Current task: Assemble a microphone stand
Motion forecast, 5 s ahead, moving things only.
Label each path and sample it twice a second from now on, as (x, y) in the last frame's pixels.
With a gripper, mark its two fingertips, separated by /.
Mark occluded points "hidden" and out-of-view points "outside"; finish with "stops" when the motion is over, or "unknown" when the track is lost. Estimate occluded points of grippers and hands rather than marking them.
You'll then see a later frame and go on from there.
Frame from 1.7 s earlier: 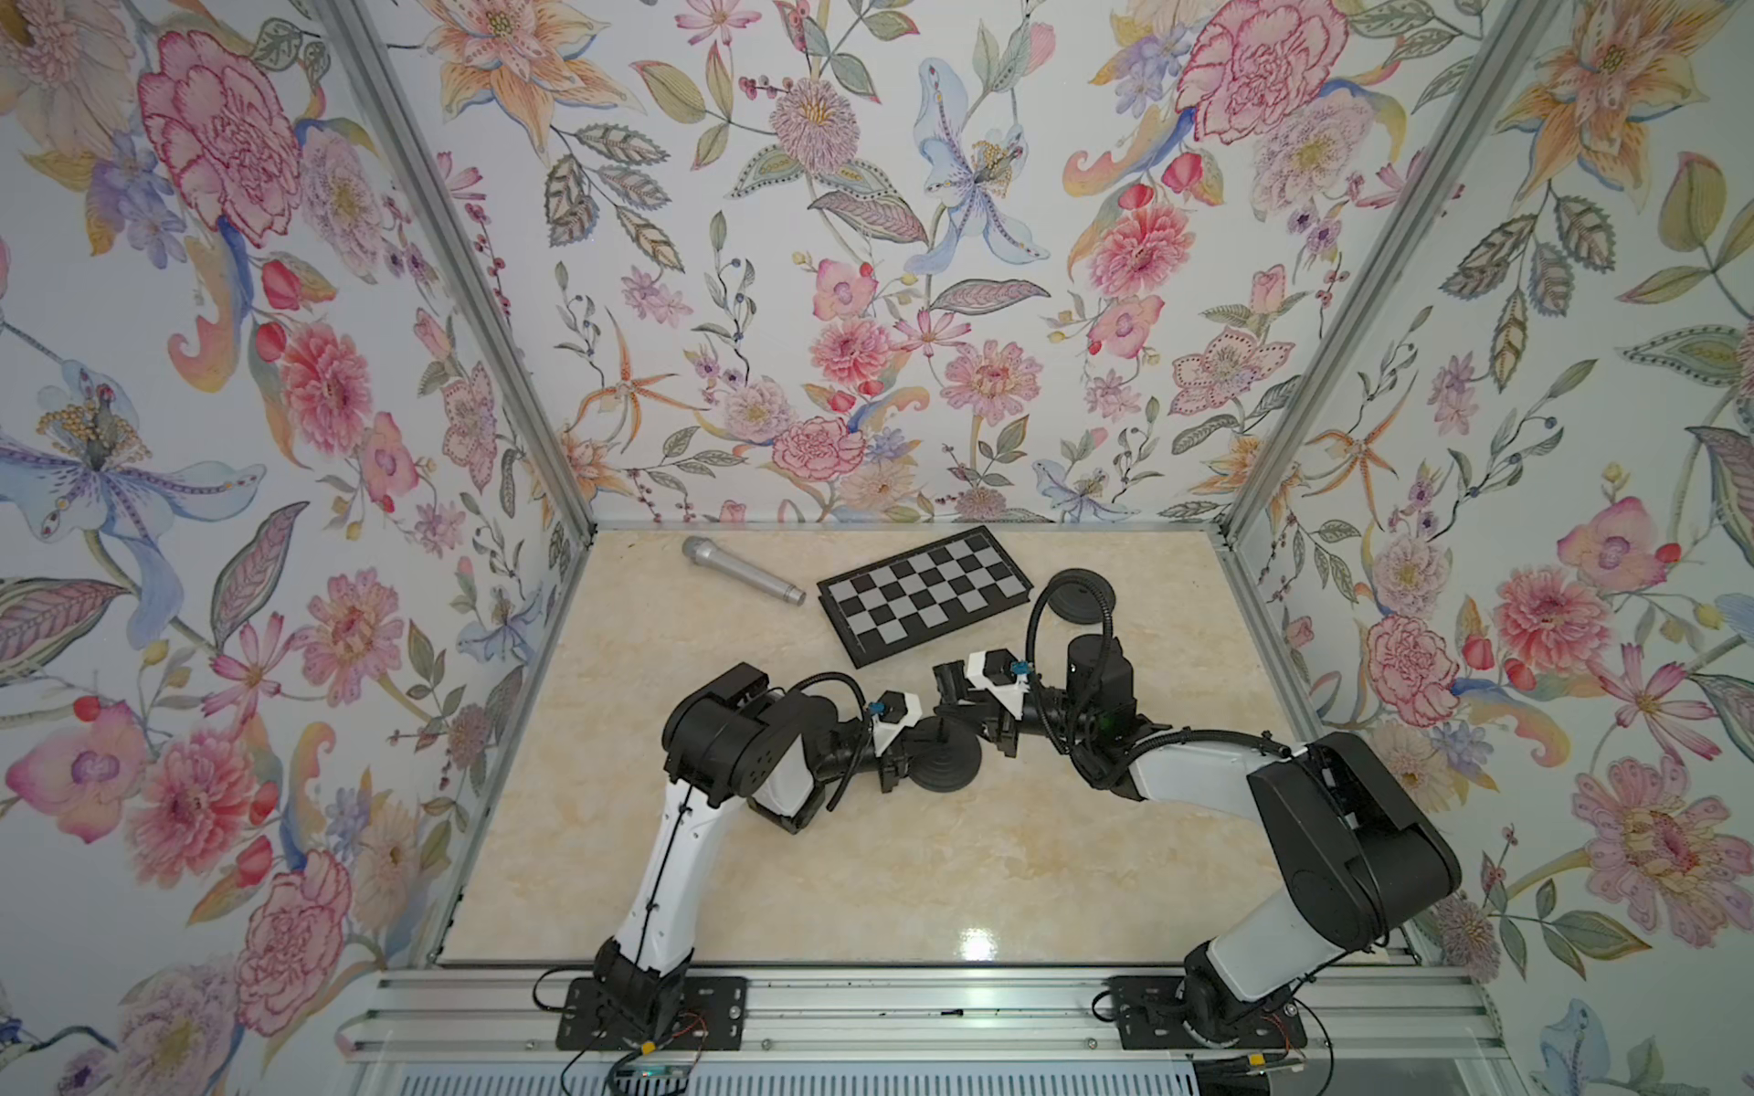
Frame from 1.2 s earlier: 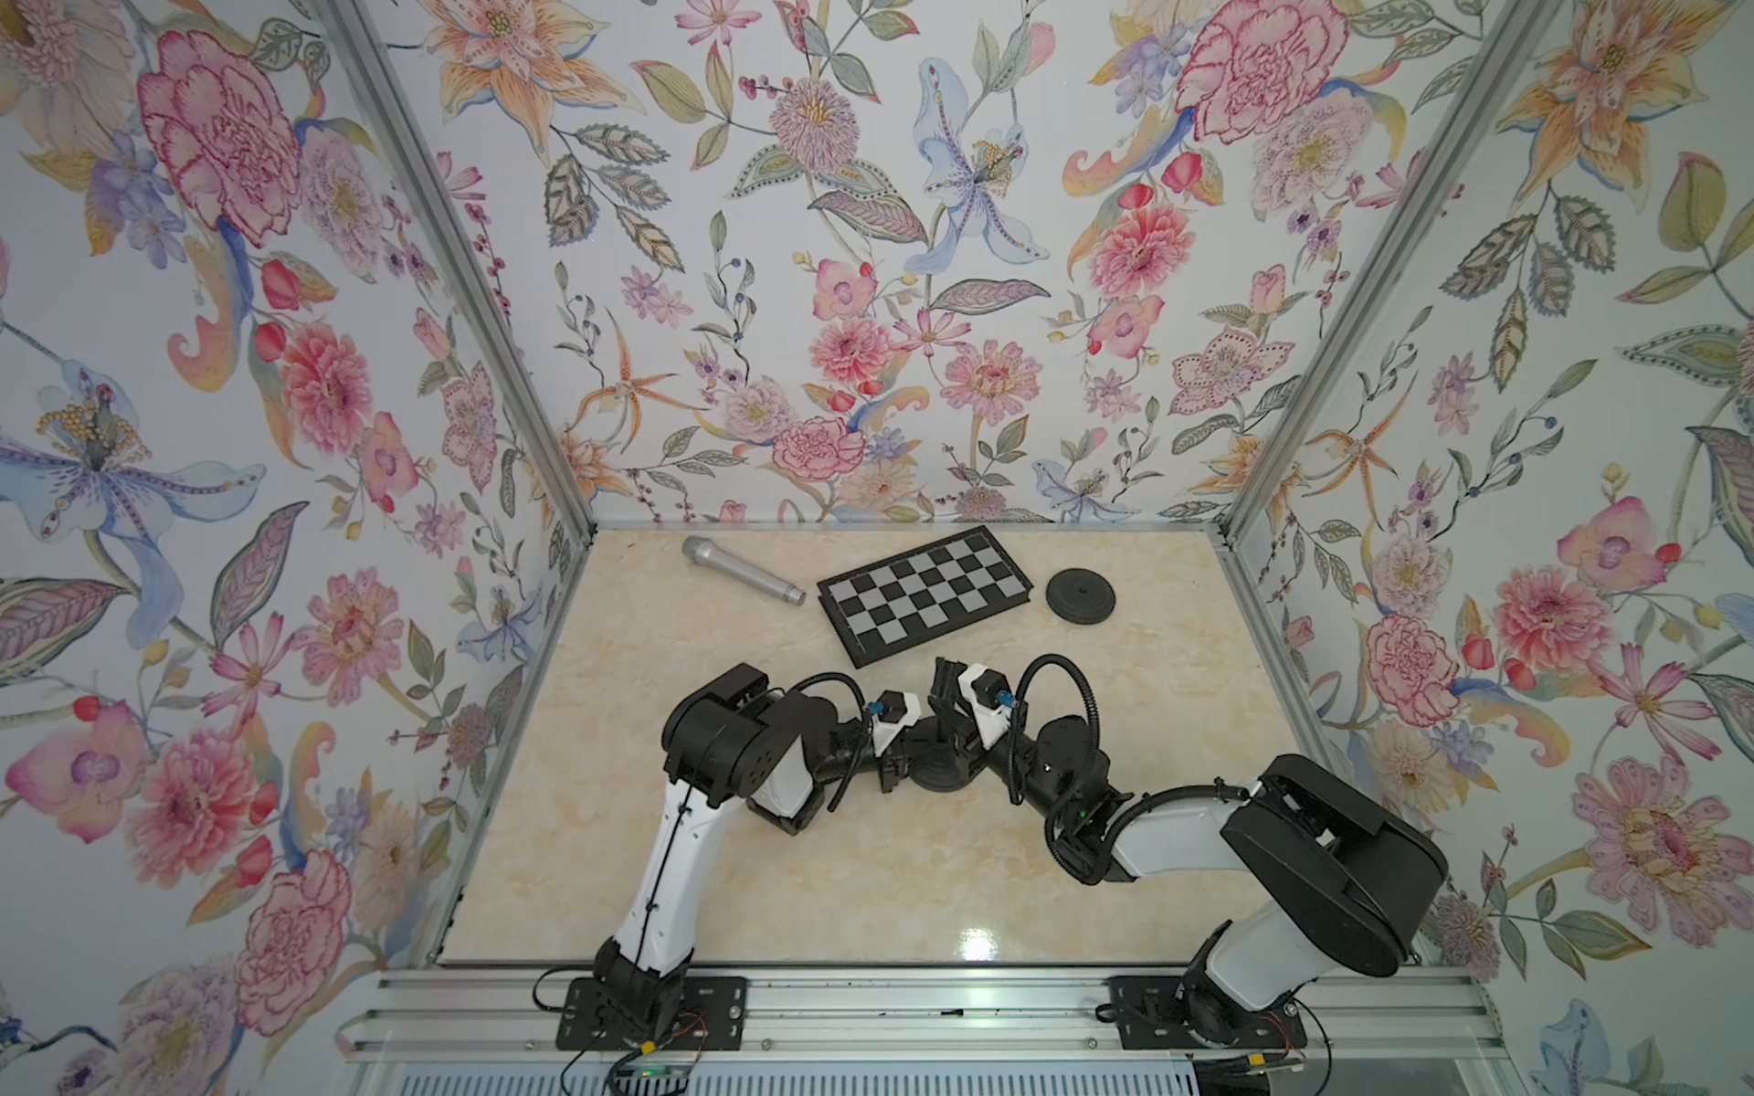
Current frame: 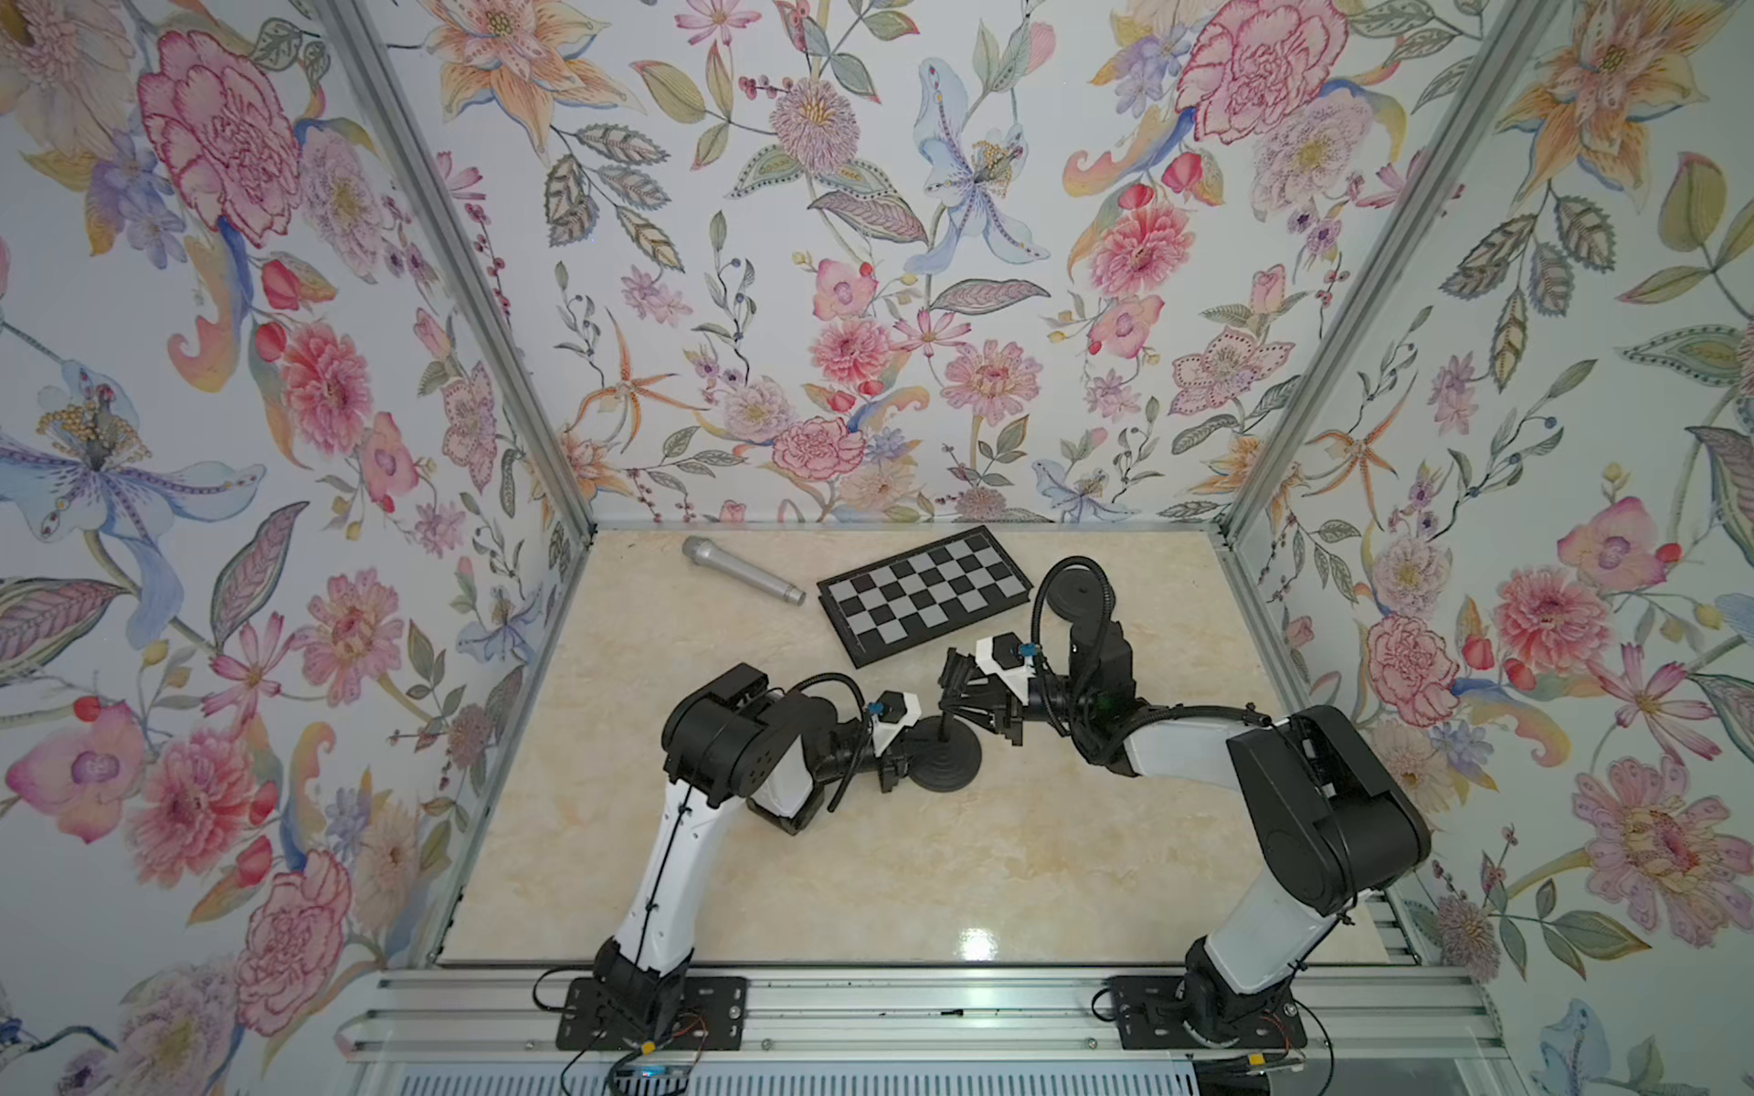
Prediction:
robot's right gripper: (941, 702)/(942, 686) (922, 698)/(935, 688) (928, 735)/(953, 709) (932, 704)/(940, 678) (923, 700)/(936, 688) (933, 729)/(959, 706) (949, 707)/(961, 671) (937, 708)/(940, 698) (931, 714)/(948, 707) (936, 738)/(959, 707) (937, 700)/(941, 685)

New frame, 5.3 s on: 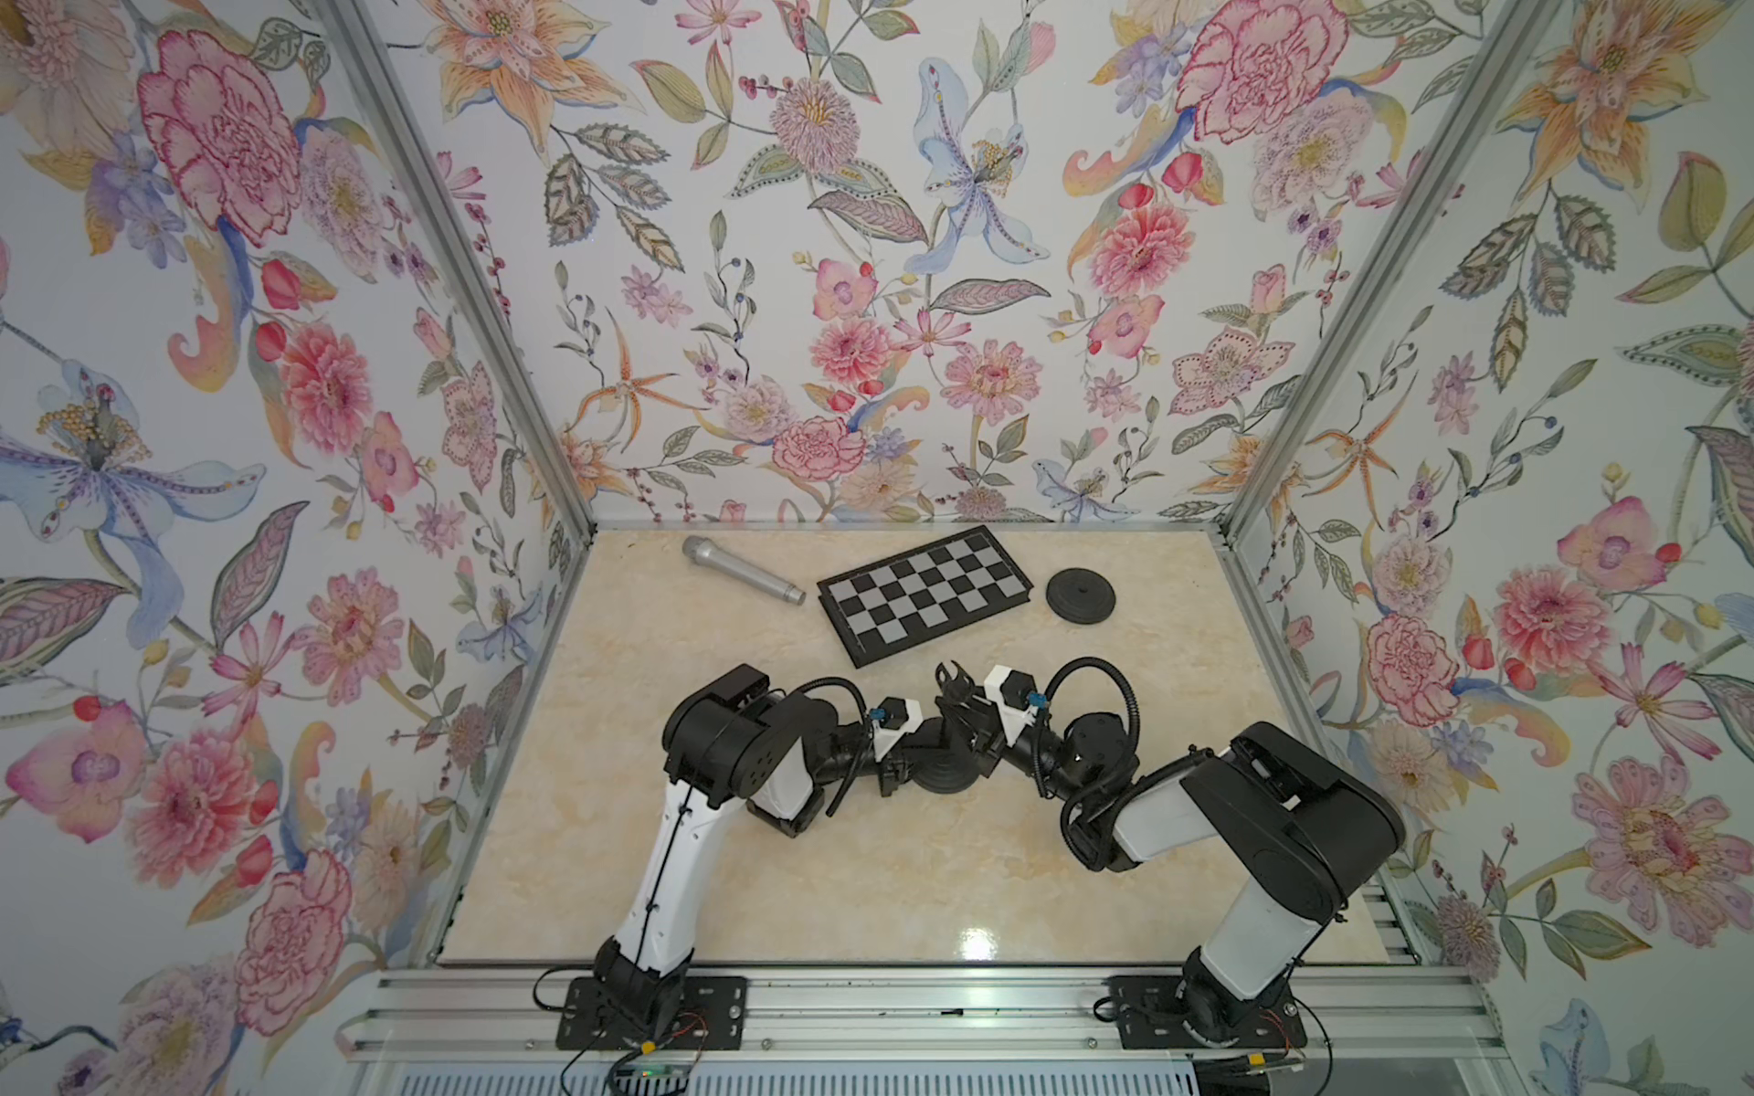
robot's right gripper: (937, 700)/(947, 687) (928, 716)/(954, 700) (927, 718)/(939, 683) (944, 698)/(953, 685) (941, 694)/(963, 685) (949, 724)/(965, 693) (946, 698)/(951, 684) (942, 694)/(958, 688) (951, 735)/(970, 708) (951, 703)/(957, 689) (946, 699)/(963, 693)

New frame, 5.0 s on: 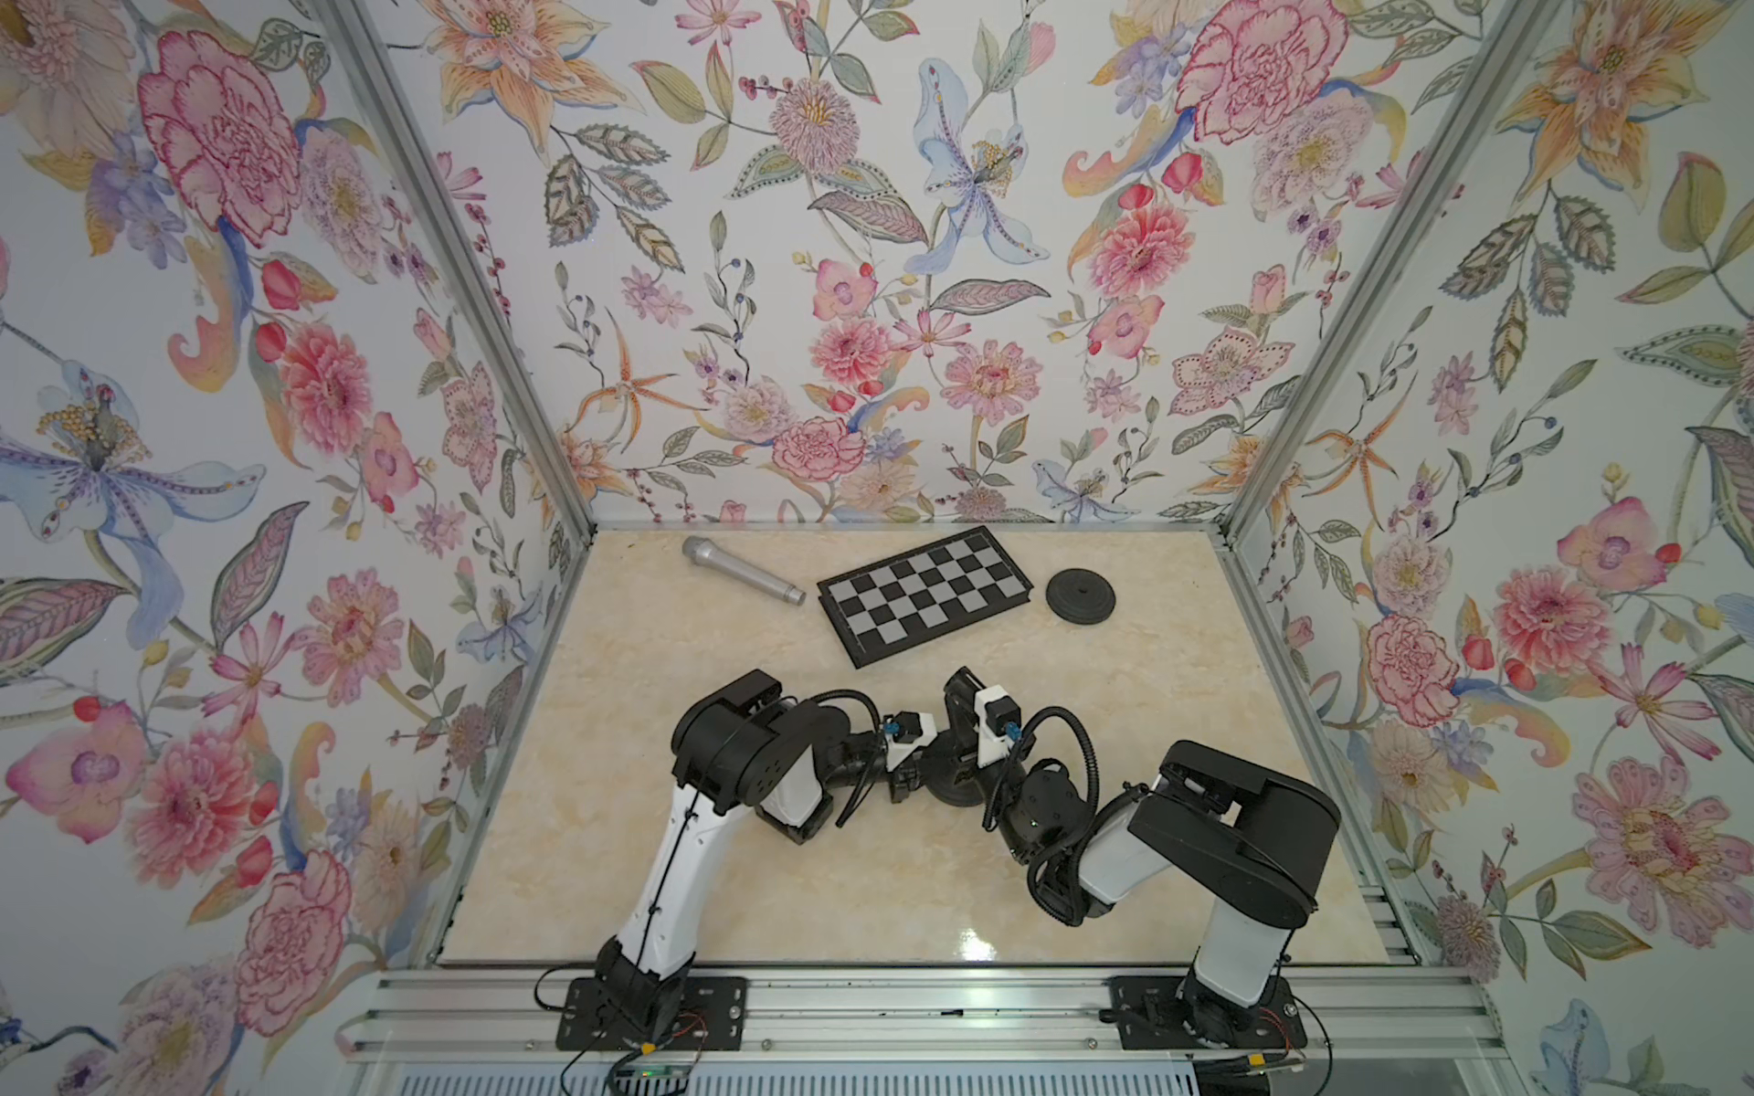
robot's right gripper: (946, 699)/(963, 693) (939, 738)/(961, 711) (954, 742)/(969, 709) (963, 743)/(976, 710) (964, 728)/(970, 712) (958, 725)/(966, 709) (953, 721)/(968, 712) (962, 745)/(981, 706) (964, 722)/(970, 708) (955, 714)/(972, 705) (963, 735)/(980, 696)

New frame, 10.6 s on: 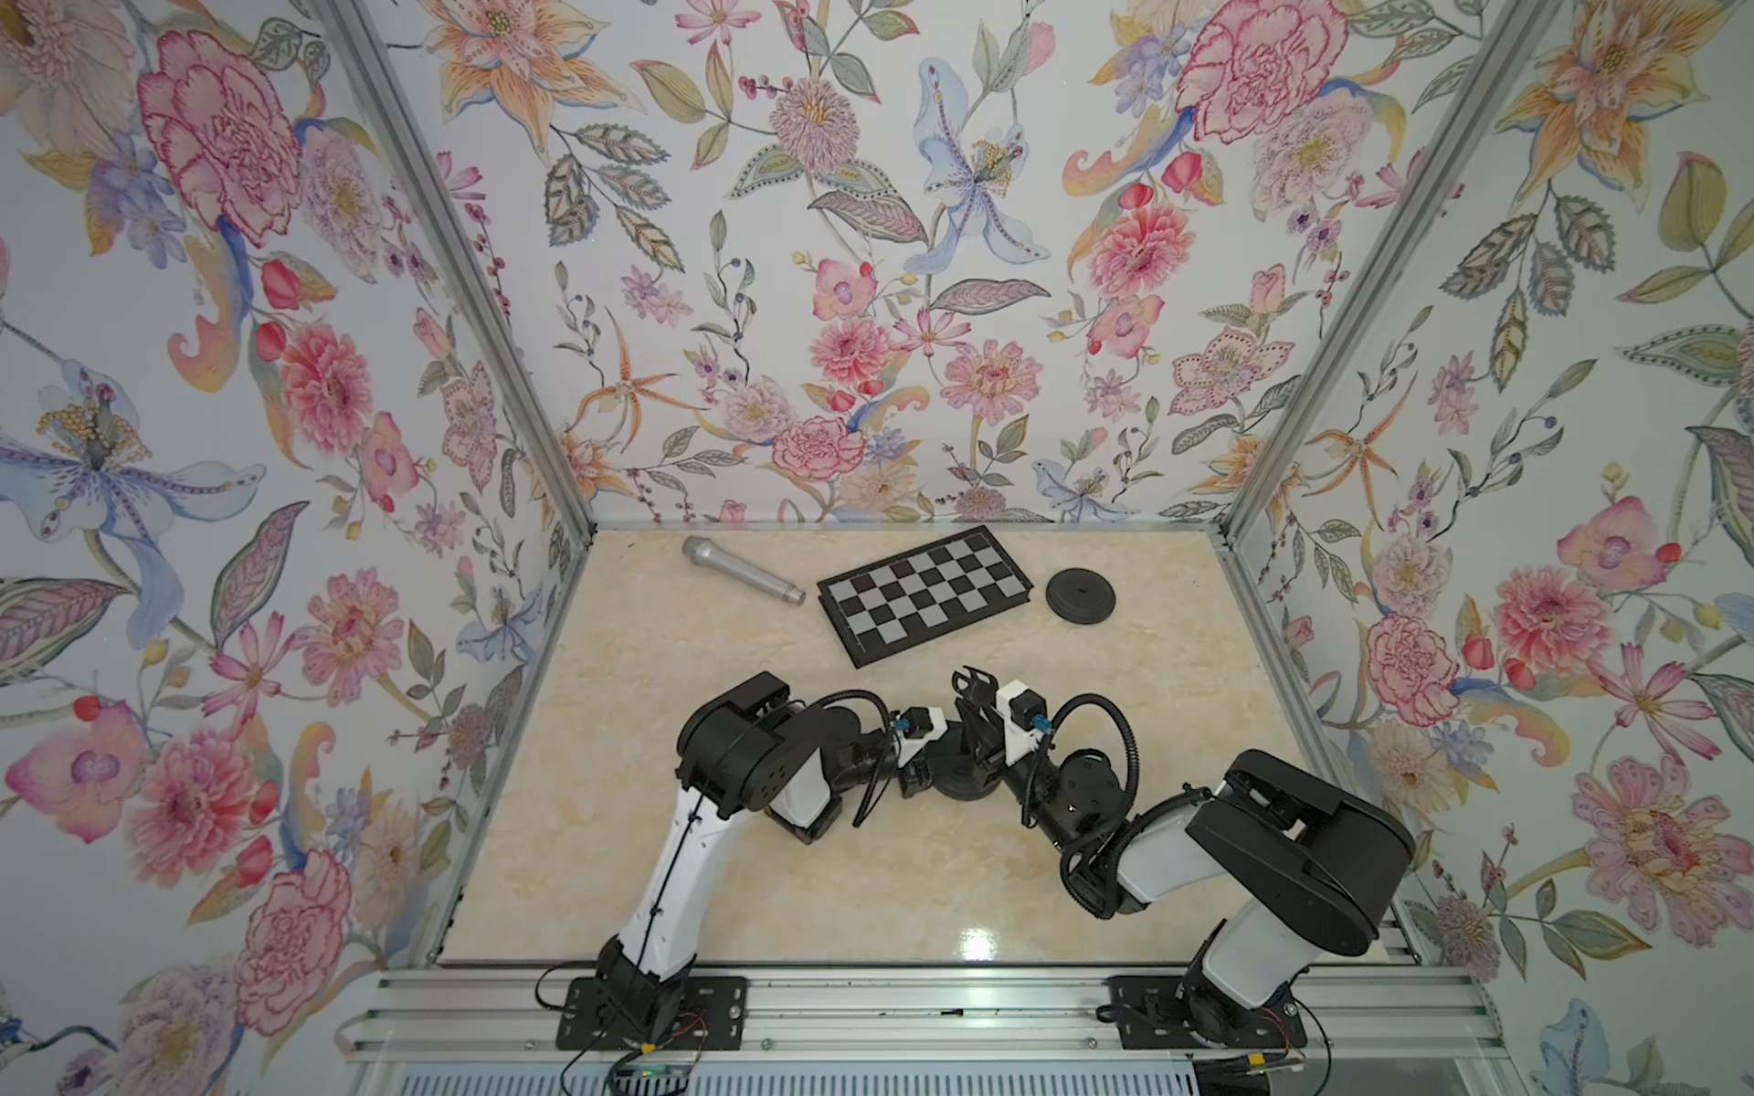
robot's right gripper: (957, 703)/(970, 695) (947, 718)/(973, 696) (956, 706)/(966, 680) (956, 703)/(968, 692) (946, 706)/(966, 698) (967, 741)/(992, 704) (959, 702)/(965, 688) (966, 694)/(981, 688) (955, 723)/(984, 701) (967, 710)/(975, 688) (960, 697)/(972, 687)

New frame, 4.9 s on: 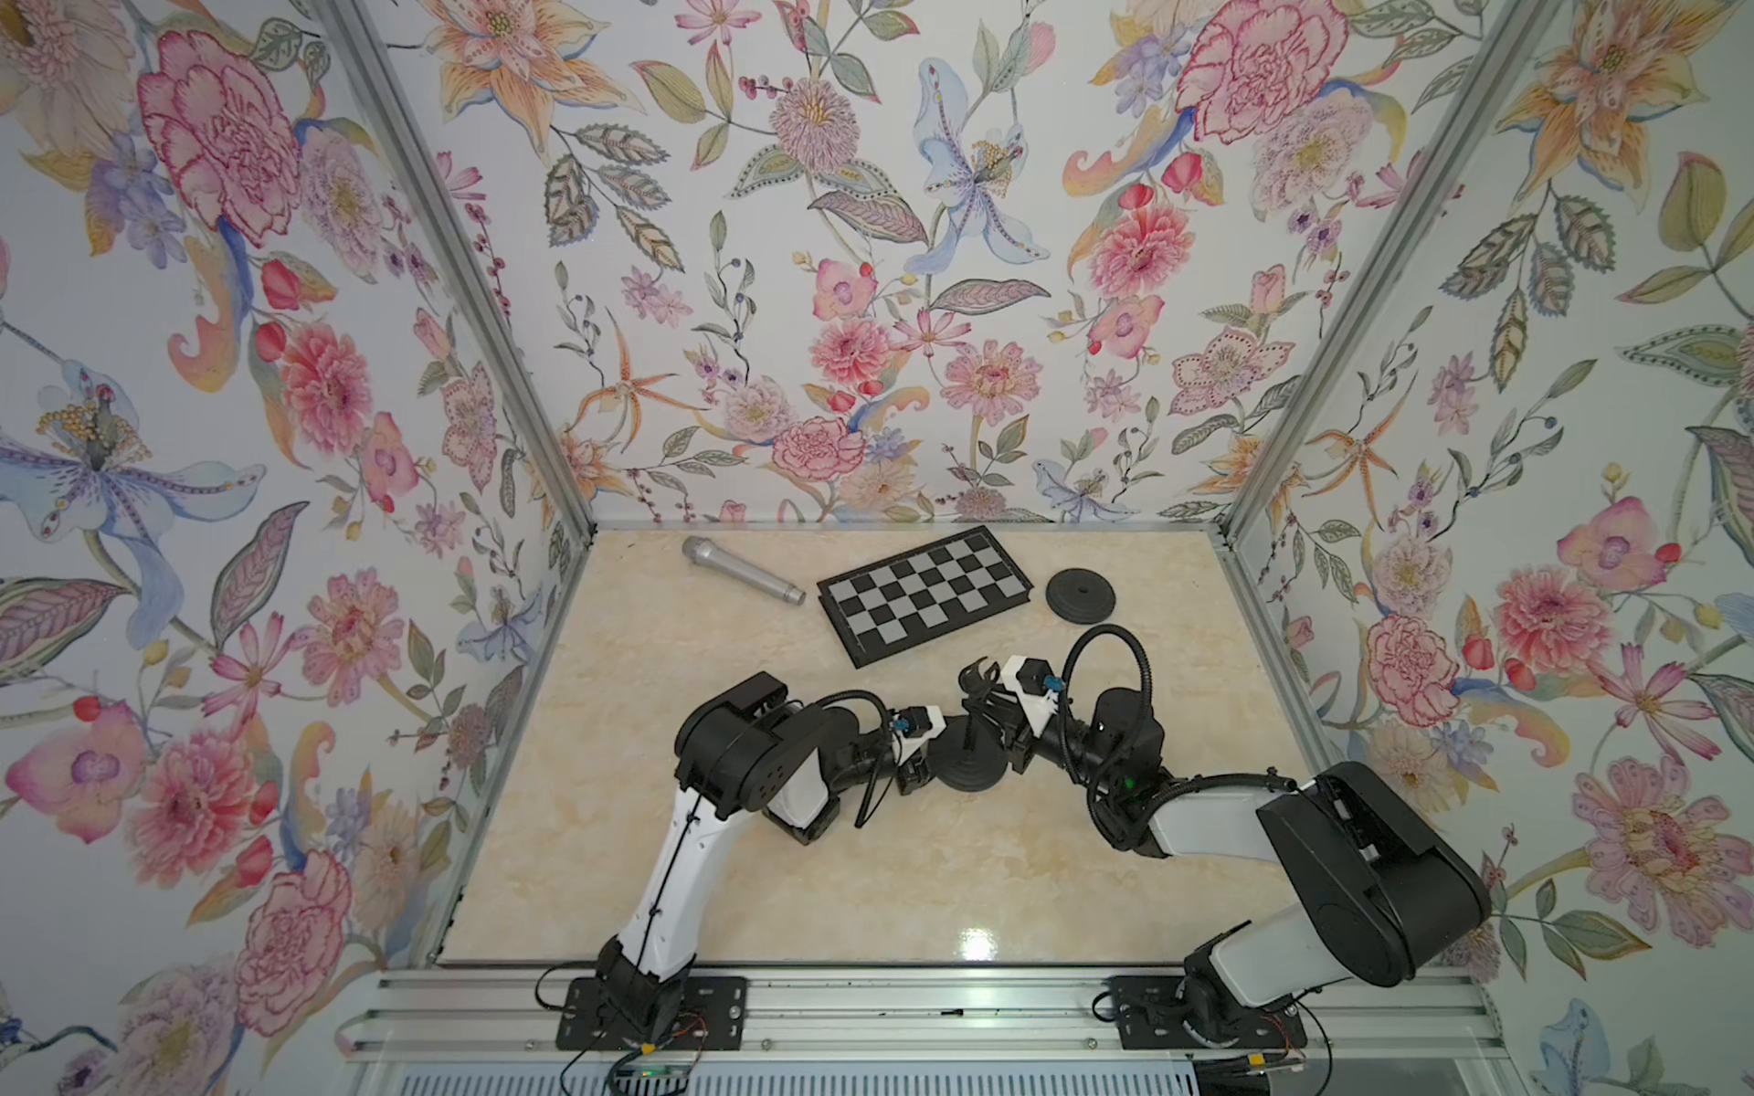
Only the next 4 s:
robot's right gripper: (965, 700)/(974, 688) (955, 696)/(972, 691) (953, 723)/(970, 691) (951, 697)/(959, 685) (946, 696)/(961, 690) (949, 730)/(965, 701) (945, 708)/(955, 696) (947, 710)/(964, 705) (949, 738)/(975, 708)

